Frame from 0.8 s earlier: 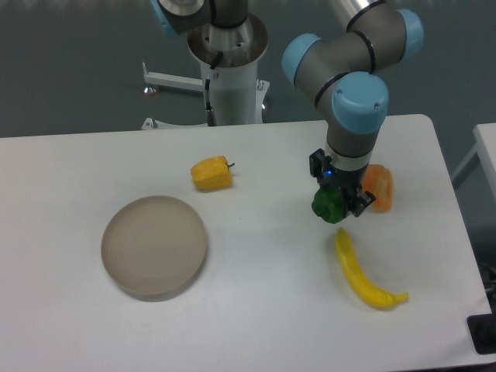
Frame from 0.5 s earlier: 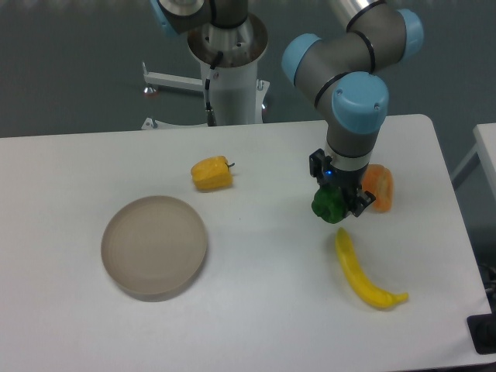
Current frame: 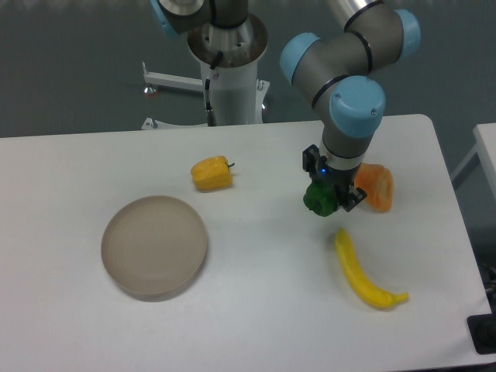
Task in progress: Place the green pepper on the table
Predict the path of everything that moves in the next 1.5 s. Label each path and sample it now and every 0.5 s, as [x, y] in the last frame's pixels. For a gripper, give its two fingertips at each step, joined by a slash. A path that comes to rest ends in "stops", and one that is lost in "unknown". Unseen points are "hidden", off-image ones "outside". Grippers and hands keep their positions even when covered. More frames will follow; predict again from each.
green pepper: [321, 198] [302, 188] [288, 182] [286, 181]
gripper: [329, 201]/[323, 195] [310, 189]/[305, 183] [292, 183]/[285, 174] [306, 190]/[282, 161]

